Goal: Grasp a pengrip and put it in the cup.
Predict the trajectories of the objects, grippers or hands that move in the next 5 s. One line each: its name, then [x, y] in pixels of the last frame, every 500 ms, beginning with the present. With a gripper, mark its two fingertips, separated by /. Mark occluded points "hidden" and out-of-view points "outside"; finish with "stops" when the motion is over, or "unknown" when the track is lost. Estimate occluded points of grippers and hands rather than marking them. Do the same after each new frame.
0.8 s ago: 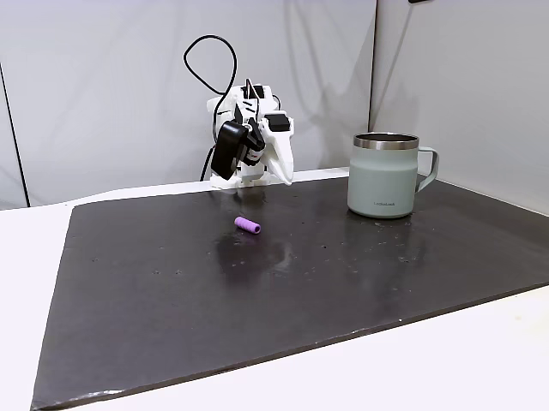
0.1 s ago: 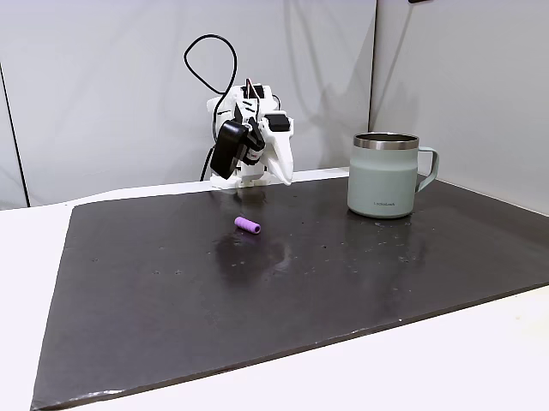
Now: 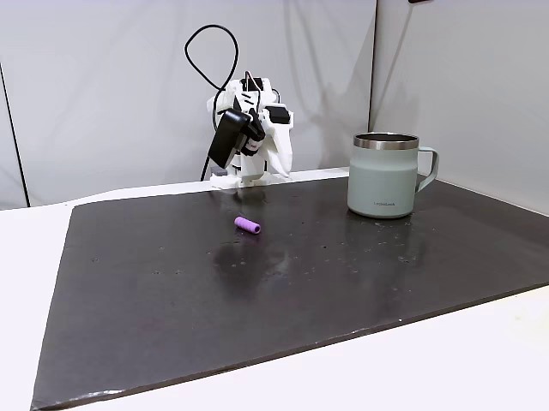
purple pen grip: [247, 225] [247, 225] [247, 225] [247, 225] [247, 225] [247, 225] [247, 225] [244, 227] [247, 192] [300, 145] [351, 118]
white robot gripper: [286, 176]/[289, 175] [264, 187]/[267, 185] [243, 193]/[250, 191] [229, 191]/[249, 190] [227, 186]/[258, 184] [223, 200]/[255, 197] [229, 227]/[261, 223] [236, 234]/[251, 227] [242, 199]/[252, 192] [295, 150]/[305, 144] [346, 123]/[355, 117]

